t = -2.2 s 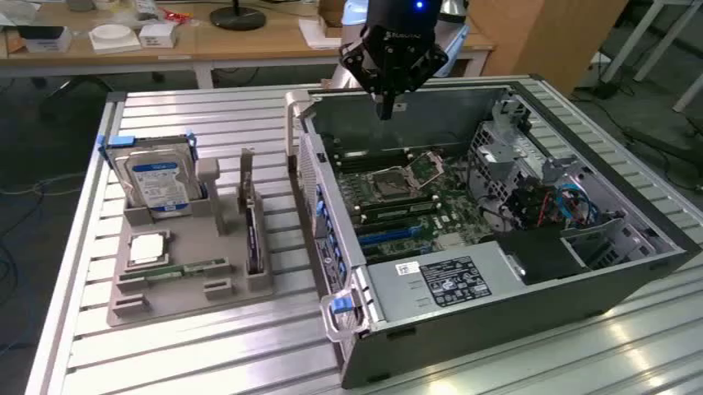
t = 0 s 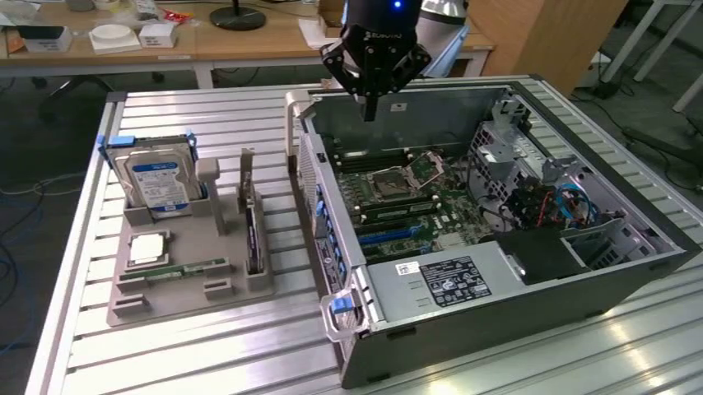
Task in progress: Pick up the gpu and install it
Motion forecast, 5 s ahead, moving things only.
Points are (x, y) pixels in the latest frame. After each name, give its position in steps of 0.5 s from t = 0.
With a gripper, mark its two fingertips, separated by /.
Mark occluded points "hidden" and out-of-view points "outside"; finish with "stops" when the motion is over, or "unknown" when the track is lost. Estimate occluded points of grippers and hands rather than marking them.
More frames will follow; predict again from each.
gripper: (367, 117)/(367, 117) (362, 118)/(362, 118) (356, 118)/(356, 118) (350, 119)/(349, 119) (343, 119)/(343, 119) (337, 120)/(337, 120) (331, 120)/(331, 120) (325, 121)/(325, 121) (319, 122)/(319, 122) (313, 122)/(313, 122) (308, 123)/(307, 123)

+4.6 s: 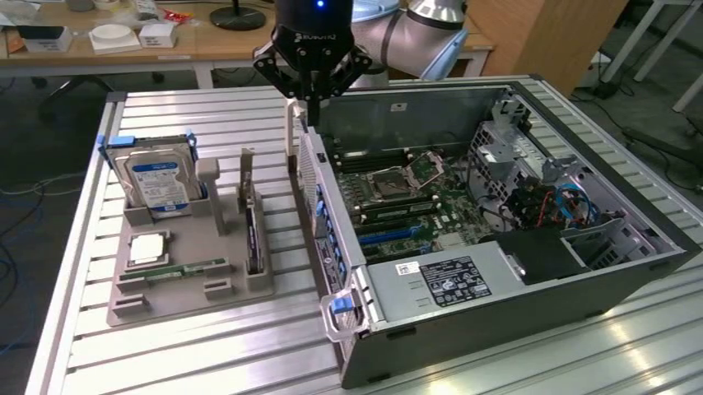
gripper: (312, 122)/(312, 122) (307, 123)/(306, 123) (301, 123)/(301, 123) (295, 124)/(295, 124) (289, 125)/(289, 125) (284, 125)/(284, 125) (278, 126)/(278, 126) (272, 127)/(272, 127) (267, 127)/(267, 127) (261, 128)/(261, 128) (255, 129)/(255, 129)

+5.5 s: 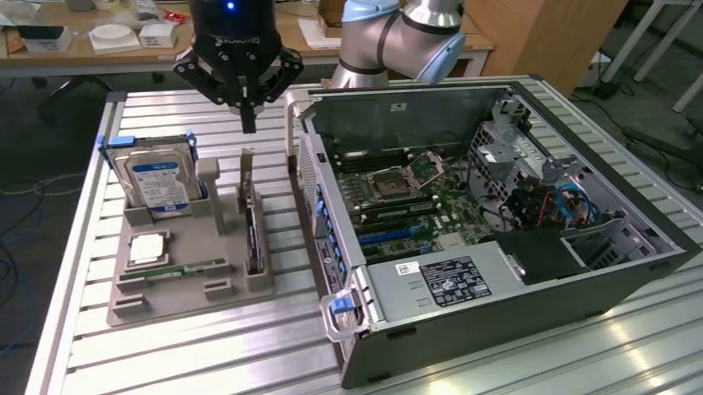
gripper: (249, 129)/(249, 129) (244, 130)/(244, 130) (239, 131)/(239, 131) (234, 131)/(234, 131) (233, 131)/(233, 131) (234, 131)/(232, 131) (241, 131)/(224, 132) (249, 130)/(216, 131) (251, 130)/(213, 133) (252, 137)/(214, 141) (254, 150)/(216, 154)

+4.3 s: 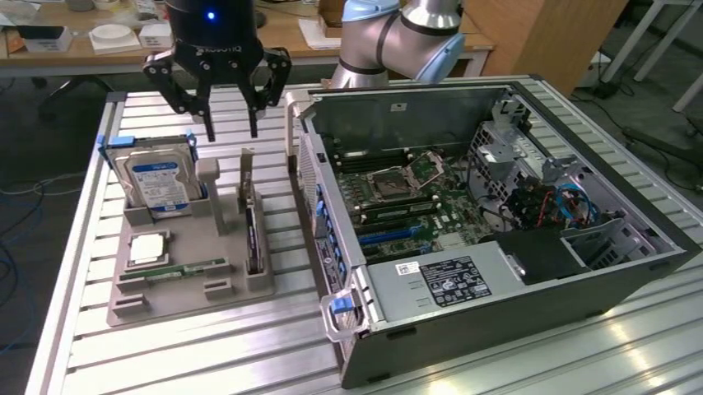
gripper: (252, 134)/(214, 137) (253, 146)/(215, 150) (254, 155)/(217, 158) (255, 160)/(218, 164) (255, 162)/(219, 166) (256, 170)/(220, 174) (257, 177)/(221, 181) (258, 184)/(222, 188) (259, 189)/(223, 194) (259, 195)/(225, 200) (260, 200)/(226, 204)

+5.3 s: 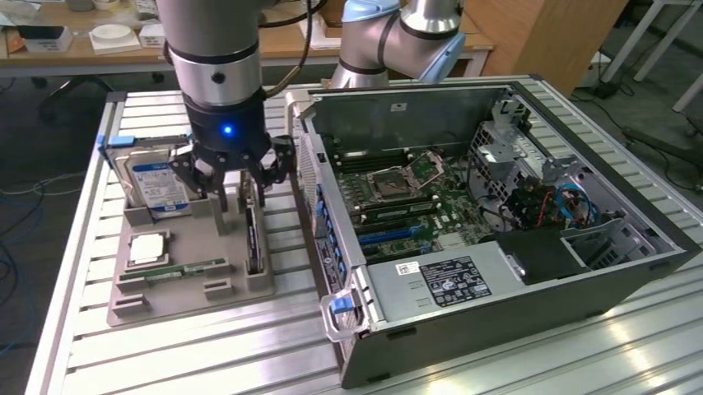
gripper: (260, 203)/(226, 207) (263, 207)/(230, 211) (266, 211)/(233, 216) (266, 216)/(234, 220) (267, 220)/(235, 224) (267, 224)/(236, 227) (268, 228)/(237, 231) stops

